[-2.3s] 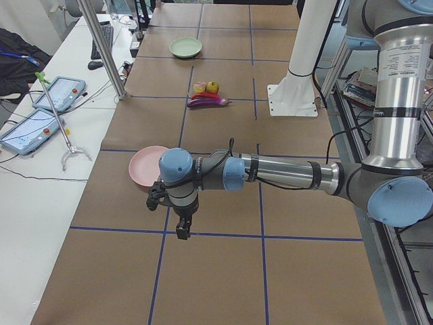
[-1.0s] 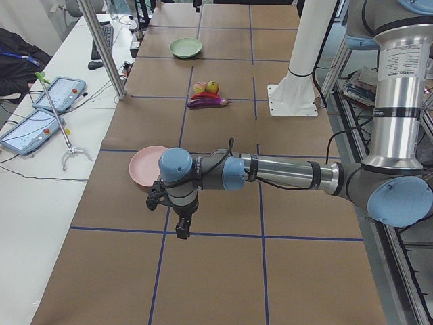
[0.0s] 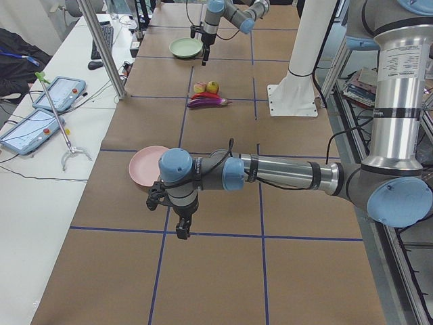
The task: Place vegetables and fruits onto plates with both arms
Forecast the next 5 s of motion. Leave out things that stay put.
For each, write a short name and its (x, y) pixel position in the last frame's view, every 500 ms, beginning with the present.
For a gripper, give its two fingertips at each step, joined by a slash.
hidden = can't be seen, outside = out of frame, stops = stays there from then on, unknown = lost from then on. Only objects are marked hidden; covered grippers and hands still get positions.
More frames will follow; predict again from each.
red-yellow apple: (212, 87) (212, 87) (211, 86) (210, 84) (209, 81) (202, 65) (194, 47) (189, 39) (192, 42) stops
robot's right gripper: (204, 68)/(203, 59) (207, 86)/(207, 76) (210, 93)/(210, 82) (212, 94)/(212, 84) (210, 88)/(210, 80) (192, 61)/(192, 54) (186, 39)/(185, 34) (191, 41)/(189, 36) (190, 42)/(188, 35) (183, 44)/(182, 38) (190, 73)/(191, 65)

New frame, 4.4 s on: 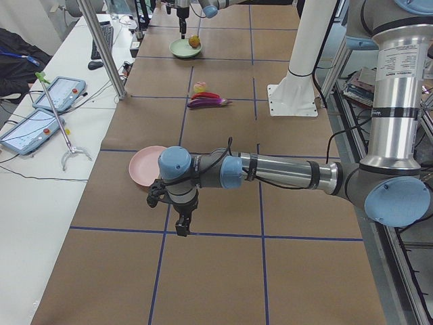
yellow-pink peach: (200, 87) (200, 87) (200, 87) (199, 87) (195, 85) (191, 76) (188, 62) (184, 49) (191, 48) stops
robot's left gripper: (187, 233)/(194, 209) (187, 233)/(194, 209) (187, 233)/(194, 209) (187, 233)/(194, 210) (187, 233)/(194, 210) (187, 233)/(194, 209) (187, 232)/(194, 208) (186, 231)/(193, 208) (185, 229)/(193, 206) (181, 218)/(190, 196) (164, 192)/(177, 173)
robot's right gripper: (184, 42)/(183, 36) (187, 67)/(188, 59) (198, 86)/(198, 76) (202, 92)/(202, 82) (201, 93)/(201, 84) (186, 75)/(186, 68) (180, 50)/(178, 43) (186, 49)/(184, 42) (184, 44)/(182, 36) (181, 16)/(180, 10) (205, 4)/outside

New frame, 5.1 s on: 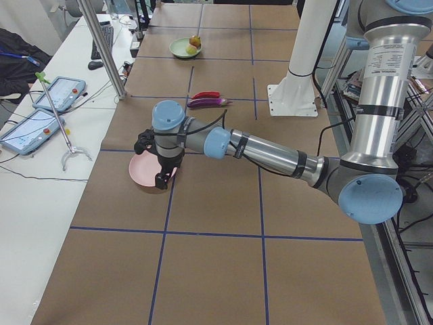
purple eggplant: (208, 103) (208, 103) (208, 103) (208, 103) (209, 103) (208, 104) (200, 106) (174, 117) (164, 136) (155, 156) (151, 162)
robot's left gripper: (165, 185)/(177, 166) (181, 136)/(185, 120) (198, 119)/(200, 108) (203, 109)/(202, 99) (204, 111)/(204, 100) (206, 110)/(206, 101) (200, 108)/(200, 103) (168, 121)/(169, 116) (143, 155)/(145, 150) (144, 166)/(149, 157) (153, 144)/(157, 129)
robot's right gripper: (208, 4)/outside (219, 6)/(219, 0) stops

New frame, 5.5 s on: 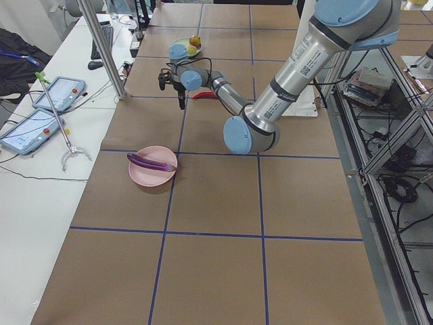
red chili pepper: (206, 95) (206, 95) (201, 96) (195, 97) (184, 110) (165, 137) (151, 158) hidden hidden hidden (152, 157)
robot's left gripper: (183, 110)/(182, 97) (210, 96)/(209, 86) (215, 100)/(215, 91) (211, 97)/(211, 94) (186, 107)/(186, 104) (156, 136)/(158, 132) (152, 154)/(158, 145) (148, 161)/(158, 148) (139, 186)/(151, 168) (157, 218)/(168, 196) (185, 227)/(194, 204)

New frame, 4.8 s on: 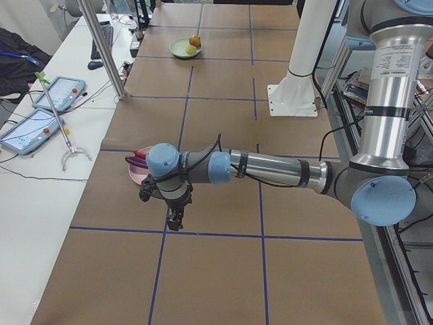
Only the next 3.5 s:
robot's left gripper: (180, 227)/(189, 204) (191, 230)/(199, 207) (197, 235)/(204, 211) (199, 235)/(206, 211) (198, 234)/(205, 210) (199, 235)/(206, 212) stops

